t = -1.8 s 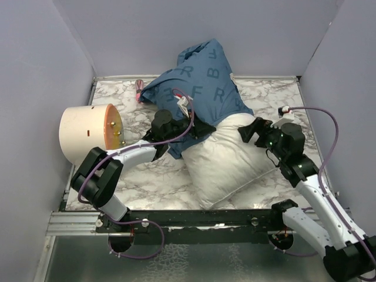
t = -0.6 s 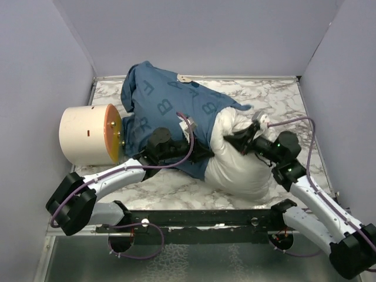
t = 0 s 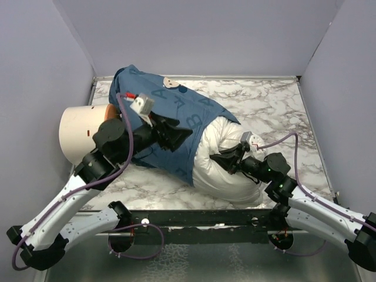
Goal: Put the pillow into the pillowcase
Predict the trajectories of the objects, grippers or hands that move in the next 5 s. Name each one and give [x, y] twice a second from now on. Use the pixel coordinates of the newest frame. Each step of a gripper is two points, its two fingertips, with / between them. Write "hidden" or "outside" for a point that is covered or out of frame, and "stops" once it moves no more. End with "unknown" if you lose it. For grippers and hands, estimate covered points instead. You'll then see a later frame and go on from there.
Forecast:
white pillow: [198, 145] [198, 145] [198, 145] [204, 142] [213, 129] [216, 123] [212, 122] [201, 113] [208, 113] [223, 118] [225, 116]
blue printed pillowcase: [166, 123] [166, 123] [166, 123] [173, 116] [182, 108] [185, 107] [183, 109] [174, 102] [180, 98] [194, 97] [207, 82]
robot's left gripper: [182, 121]/[193, 130] [210, 97]/[224, 112] [218, 106]/[227, 119] [235, 104]/[235, 105] [241, 108]/[241, 108] [218, 103]/[218, 103] [220, 104]/[221, 104] [239, 97]/[239, 97] [254, 65]/[254, 65] [246, 80]/[247, 80] [246, 81]/[246, 81]
robot's right gripper: [209, 155]/[210, 154] [211, 158]/[211, 157] [212, 158]/[213, 157] [216, 149]/[217, 149] [217, 124]/[217, 123] [227, 142]/[238, 126] [231, 135]/[250, 124] [225, 115]/[225, 115] [222, 89]/[223, 89] [238, 98]/[239, 97] [217, 105]/[217, 105]

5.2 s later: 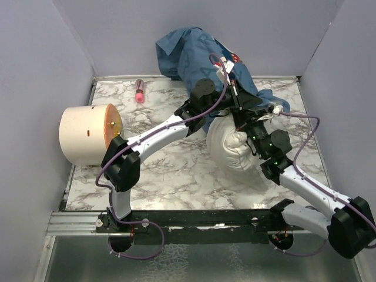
white pillow: [224, 115] [237, 119] [216, 119] [196, 123] [195, 125] [193, 121] [198, 120] [205, 123] [202, 130] stops
blue printed pillowcase: [213, 73] [233, 81] [198, 101] [170, 115] [166, 118] [167, 114] [171, 117] [174, 124] [174, 130] [175, 132] [178, 129]
small pink tube: [139, 91] [140, 91] hidden [116, 93] [115, 93] [114, 93] [116, 93] stops
robot's left gripper: [262, 100]/[262, 100] [255, 102]/[255, 102] [229, 94]/[229, 94] [223, 107]/[223, 106] [207, 100]/[207, 100] [222, 101]/[222, 101] [252, 84]/[252, 84] [232, 154]/[234, 154] [208, 132]/[219, 142] [189, 92]/[204, 93] [203, 92]/[208, 91]
robot's right gripper: [234, 105]/[234, 105] [230, 108]/[231, 108] [241, 105]/[242, 105] [212, 110]/[216, 109] [236, 106]/[254, 96] [227, 120]/[234, 118] [239, 92]/[240, 92] [225, 136]/[226, 135] [230, 148]/[240, 140] [236, 118]/[253, 113] [235, 110]/[248, 111]

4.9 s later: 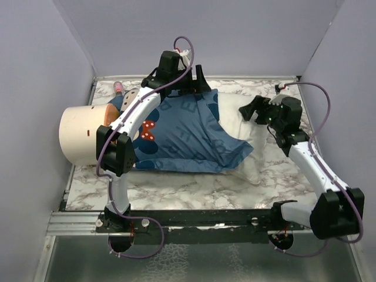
white pillow: [201, 133] [203, 122] [205, 111] [206, 124] [206, 132] [206, 132] [206, 129] [207, 116] [207, 120] [203, 122] [203, 122]
blue printed pillowcase: [176, 132] [183, 120] [190, 108] [188, 113] [186, 116] [186, 116] [187, 114] [191, 106] [188, 106] [184, 113] [184, 113]
robot's left gripper: [197, 91]/[210, 89] [232, 82]/[232, 82] [269, 69]/[269, 69] [251, 125]/[251, 125] [243, 126]/[243, 126] [244, 125]/[244, 125] [251, 115]/[251, 115] [269, 75]/[269, 75] [237, 150]/[239, 151] [198, 127]/[212, 135] [196, 91]/[213, 97]
robot's right gripper: [239, 108]/[255, 110] [230, 108]/[231, 108] [231, 86]/[232, 86] [220, 145]/[226, 139] [245, 130]/[261, 131] [270, 113]/[287, 121] [248, 135]/[256, 141] [249, 80]/[250, 80] [232, 138]/[233, 137] [230, 146]/[230, 144] [228, 147]/[229, 145]

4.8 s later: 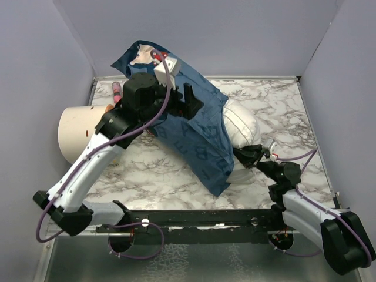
white pillow: [203, 122] [203, 122] [203, 122] [230, 93] [219, 113] [208, 129] [202, 135] stops
blue printed pillowcase: [184, 113] [184, 113] [183, 112] [208, 74] [191, 93] [179, 107] [175, 113] stops
robot's left gripper: [184, 95]/[203, 103] [212, 101]/[218, 103] [236, 93]/[236, 93] [257, 73]/[257, 73] [216, 142]/[216, 142] [200, 165]/[200, 165] [194, 171]/[197, 172] [182, 143]/[190, 146] [188, 140]/[200, 146] [187, 139]/[192, 142] [186, 140]/[193, 144]
robot's right gripper: [228, 146]/[229, 145] [228, 147]/[229, 145] [225, 142]/[226, 140] [229, 91]/[230, 90] [205, 162]/[207, 156] [220, 165]/[223, 145] [217, 158]/[231, 141] [215, 156]/[231, 141] [215, 155]/[231, 141] [214, 153]/[229, 141] [220, 147]/[222, 146]

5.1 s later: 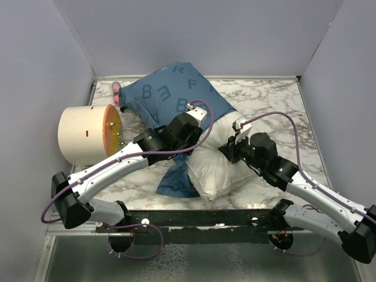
white pillow: [200, 134] [200, 134] [195, 124] [192, 123] [190, 125] [187, 127] [183, 129] [187, 129] [188, 128] [196, 127] [199, 127]
blue printed pillowcase: [175, 113] [175, 113] [172, 111] [168, 114] [164, 117] [160, 120] [158, 122] [159, 121] [160, 121] [164, 116] [165, 115]
cream cylinder with orange end: [90, 135] [90, 135] [90, 135] [88, 135] [85, 136] [82, 137] [79, 138] stops
robot's left gripper: [186, 139]/[193, 144] [190, 141]/[190, 141] [208, 142]/[208, 142] [203, 149]/[203, 149] [205, 152]/[205, 152] [214, 143]/[214, 143] [208, 161]/[208, 161] [210, 157]/[210, 157] [211, 155]/[211, 155] [204, 134]/[214, 142] [211, 88]/[226, 100]
robot's right gripper: [220, 147]/[222, 146] [219, 147]/[220, 146] [208, 136]/[209, 136] [199, 132]/[200, 132] [197, 139]/[201, 136] [188, 130]/[189, 130] [199, 146]/[205, 141] [230, 127]/[248, 120] [237, 125]/[244, 125] [246, 131]/[248, 130] [244, 133]/[246, 132]

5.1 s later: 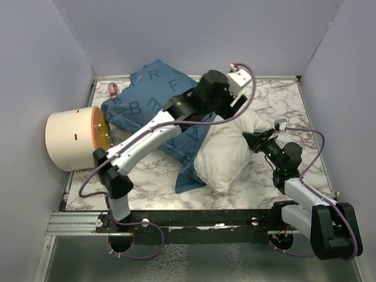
white pillow: [199, 127] [199, 127] [199, 125] [199, 119] [193, 122] [191, 123] [191, 123] [190, 122] [200, 113] [200, 123] [197, 126]
blue printed pillowcase: [164, 115] [164, 115] [164, 114] [164, 108] [159, 101] [157, 101] [157, 101] [157, 101] [189, 94] [192, 95] [187, 96]
robot's left gripper: [220, 93]/[234, 107] [212, 94]/[217, 100] [220, 99]/[220, 99] [254, 85]/[254, 85] [231, 112]/[235, 115] [199, 101]/[212, 112] [201, 98]/[204, 101] [211, 95]/[211, 95] [241, 101]/[241, 101] [216, 135]/[216, 135] [202, 137]/[202, 137]
robot's right gripper: [244, 133]/[245, 132] [243, 133]/[245, 132] [242, 132]/[243, 132] [232, 99]/[234, 98] [229, 130]/[231, 129] [221, 136]/[222, 135] [221, 136]/[223, 135] [218, 131]/[219, 130] [215, 107]/[216, 106] [212, 146]/[215, 142] [229, 142]/[244, 127]

